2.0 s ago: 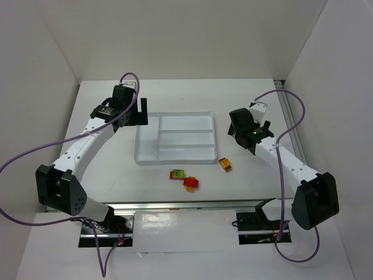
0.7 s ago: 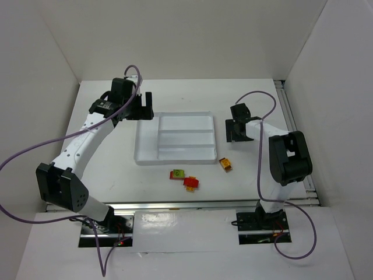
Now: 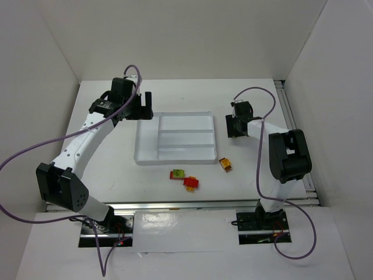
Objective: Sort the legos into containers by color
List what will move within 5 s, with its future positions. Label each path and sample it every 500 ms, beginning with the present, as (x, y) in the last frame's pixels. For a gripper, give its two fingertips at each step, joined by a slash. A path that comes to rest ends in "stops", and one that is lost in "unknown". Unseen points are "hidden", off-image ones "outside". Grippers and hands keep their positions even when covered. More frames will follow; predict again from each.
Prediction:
rounded yellow brick with orange pattern: hidden hidden hidden (226, 110) (219, 116) (215, 120) (211, 114) (196, 104) (159, 109) (144, 126) (142, 132)
small lime green brick: hidden hidden hidden (223, 119) (219, 124) (216, 128) (217, 129) (217, 129) hidden hidden (196, 124)
robot's left gripper: (132, 114)/(152, 114) (135, 115)/(154, 116) (148, 103)/(166, 104) (185, 110)/(196, 110) (208, 116)/(218, 114) (215, 122)/(221, 120) (215, 120)/(219, 119) (194, 106)/(198, 104) (153, 111)/(160, 109) (139, 128)/(146, 126) (138, 131)/(145, 129)
robot's right gripper: (230, 134)/(240, 133) (232, 135)/(238, 135) (227, 125)/(234, 124) (222, 121)/(230, 120) (217, 128)/(224, 126) (215, 130)/(222, 128) (215, 130)/(222, 128) (217, 132)/(224, 130) (201, 126)/(208, 125) (194, 125)/(200, 124) (189, 119)/(205, 118)

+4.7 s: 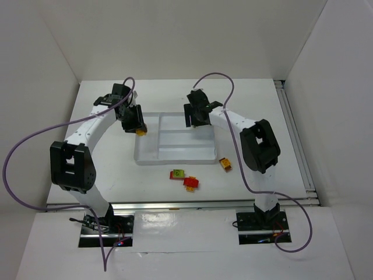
rounded yellow brick with orange pattern: (141, 129) (143, 133) (147, 134) (153, 132) stops
small yellow brick: (225, 163) (225, 163) (225, 163) (225, 163) (225, 163) (226, 163) (213, 141) (196, 123) (191, 122) stops
flat brown plate: (226, 165) (226, 165) (226, 165) (226, 165) (226, 165) (226, 165) (212, 142) (193, 123) (187, 123) stops
robot's left gripper: (139, 132)/(145, 130) (139, 132)/(146, 130) (135, 125)/(151, 120) (134, 107)/(151, 104) (136, 111)/(152, 107) (138, 112)/(154, 108) (169, 110)/(179, 113) (178, 110)/(180, 118) (184, 117)/(181, 126) (187, 118)/(182, 126) (187, 119)/(186, 123)
robot's right gripper: (189, 124)/(203, 123) (200, 120)/(216, 119) (222, 151)/(240, 152) (220, 164)/(234, 164) (221, 164)/(232, 163) (223, 163)/(230, 162) (207, 125)/(213, 123) (193, 121)/(196, 118) (188, 122)/(190, 119) (188, 123)/(190, 121) (187, 125)/(189, 122)

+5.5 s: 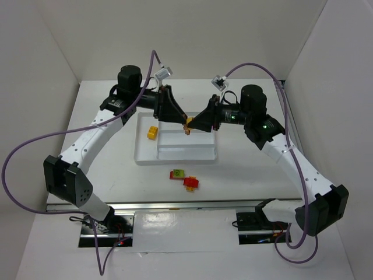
small yellow brick: (190, 123) hidden hidden hidden hidden hidden (149, 143) (144, 142) (140, 141) stops
flat brown plate: (186, 125) (176, 117) (173, 121) (173, 131) (176, 138) (178, 139) (178, 139) hidden (178, 139) stops
robot's left gripper: (187, 118)/(187, 121) (174, 110)/(176, 111) (157, 122)/(162, 121) (162, 126)/(168, 125) (170, 135)/(179, 134) (157, 119)/(174, 118) (97, 111)/(116, 101) (100, 118)/(118, 108) (103, 115)/(120, 105) (106, 114)/(123, 105) (108, 115)/(125, 106)
robot's right gripper: (189, 123)/(191, 121) (199, 120)/(204, 119) (194, 131)/(200, 131) (196, 130)/(202, 129) (200, 126)/(207, 126) (194, 130)/(201, 129) (148, 142)/(155, 139) (166, 144)/(169, 143) (183, 183)/(196, 172) (187, 185)/(197, 177) (188, 185)/(195, 179)

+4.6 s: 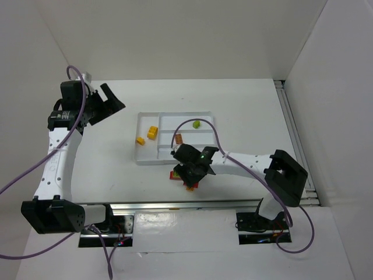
curved red brick: (191, 183) (190, 182) (190, 180) (188, 174) (195, 139) (200, 121) (200, 118) (200, 119) (200, 121) stops
long yellow brick: (191, 184) (189, 184) (188, 181) (187, 175) (191, 140) (195, 122) (195, 119) (195, 120) stops
robot's left gripper: (106, 115)/(123, 105) (109, 115)/(125, 105) (111, 115)/(127, 106) (115, 115)/(130, 107) (147, 114)/(160, 115) (181, 121)/(187, 133) (194, 117)/(200, 132) (197, 116)/(203, 130) (190, 110)/(196, 130) (193, 115)/(198, 132) (196, 119)/(199, 130)
robot's right gripper: (188, 185)/(196, 178) (189, 184)/(194, 179) (187, 183)/(194, 177) (188, 177)/(194, 172) (200, 130)/(205, 130) (201, 121)/(201, 123) (201, 119)/(200, 122) (200, 120)/(200, 123) (201, 123)/(200, 126) stops

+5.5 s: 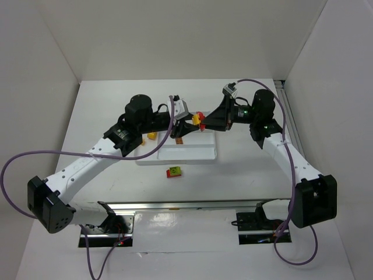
curved red brick: (201, 121) (198, 119) (196, 123) (198, 134) (197, 143) (194, 151) (194, 153) hidden hidden hidden hidden
long yellow brick: (196, 120) (182, 119) (166, 122) (151, 136) (144, 147) stops
robot's left gripper: (197, 118)/(199, 127) (180, 116)/(183, 124) (164, 120)/(169, 124) (147, 137)/(153, 138) (141, 142)/(149, 142) (134, 129)/(152, 129) (133, 126)/(152, 125) (114, 116)/(134, 113) (114, 118)/(134, 116) (113, 120)/(133, 117) (113, 122)/(133, 119)
robot's right gripper: (201, 122)/(201, 125) (202, 115)/(203, 118) (191, 126)/(197, 126) (198, 133)/(205, 133) (195, 147)/(202, 146) (193, 151)/(199, 150) (189, 153)/(202, 149) (177, 174)/(188, 161) (170, 176)/(178, 162) (167, 177)/(175, 163) (168, 179)/(174, 167)

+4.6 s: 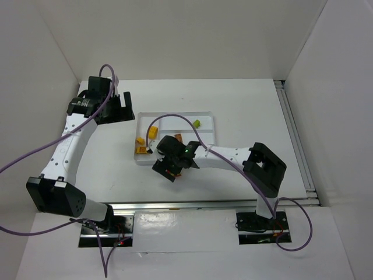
lime green brick with printed mark: (175, 171) (175, 173) (176, 171) (183, 148) (189, 126) (187, 122) (186, 123) (195, 117) (199, 118) (193, 122) (185, 122)
long red brick: (173, 173) (173, 175) (173, 172) (178, 150) (183, 127) (181, 123) (180, 124) (169, 122) (163, 132) (161, 143) (167, 147)
robot's left gripper: (113, 120)/(133, 117) (113, 122)/(133, 119) (114, 123)/(134, 120) (118, 112)/(137, 111) (162, 118)/(166, 123) (175, 118)/(176, 123) (181, 121)/(181, 124) (167, 117)/(168, 118) (162, 134)/(167, 133) (157, 141)/(163, 141) (163, 149)/(169, 149)
robot's right gripper: (167, 178)/(175, 164) (168, 179)/(174, 168) (171, 178)/(175, 171) (178, 147)/(183, 143) (190, 119)/(191, 119) (185, 120)/(186, 120) (184, 121)/(184, 120) (195, 114)/(198, 114) (197, 112)/(204, 113) (186, 118)/(192, 118) (186, 118)/(203, 118)

